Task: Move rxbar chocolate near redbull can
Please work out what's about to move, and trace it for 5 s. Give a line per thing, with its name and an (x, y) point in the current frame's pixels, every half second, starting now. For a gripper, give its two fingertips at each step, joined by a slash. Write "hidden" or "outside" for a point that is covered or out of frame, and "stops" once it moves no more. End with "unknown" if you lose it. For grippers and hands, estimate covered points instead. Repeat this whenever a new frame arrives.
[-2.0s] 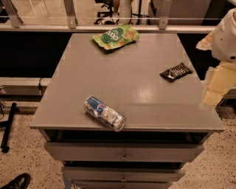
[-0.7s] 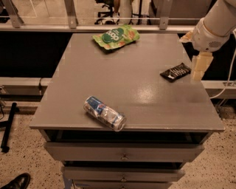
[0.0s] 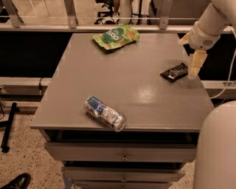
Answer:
black RXBAR chocolate bar: (176, 72) (176, 72) (176, 72) (171, 72) (159, 74) (155, 75) stops
robot gripper: (191, 78)/(179, 43) (189, 78)/(181, 49) (186, 76)/(181, 60) (183, 71)/(181, 62) (178, 63)/(176, 61) (172, 66)/(169, 63) (165, 76)/(162, 73) (163, 76)/(161, 69) (160, 79)/(162, 61) (157, 81)/(163, 52) (155, 83)/(161, 52)

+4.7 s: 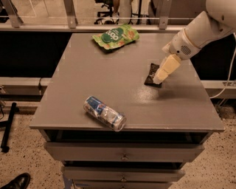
black RXBAR chocolate bar: (155, 75) (155, 75) (155, 75) (154, 74) (153, 72) (152, 72) (151, 72) (145, 83) (135, 92) (128, 95) (126, 98)
robot gripper: (156, 82)/(163, 49) (154, 83)/(160, 53) (153, 84)/(157, 58) (152, 83)/(155, 62) (151, 79)/(153, 64) (151, 76)/(152, 65) (151, 72)/(150, 66) (147, 81)/(145, 74) (139, 90)/(136, 83) (132, 94)/(128, 88) (130, 98)/(126, 90)

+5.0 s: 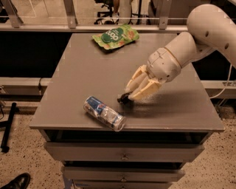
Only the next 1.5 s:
black RXBAR chocolate bar: (126, 98) (130, 106) (132, 108) (132, 108)
robot gripper: (130, 98)/(126, 90) (139, 107)/(122, 82) (150, 115)/(121, 70) (161, 109)/(135, 63)

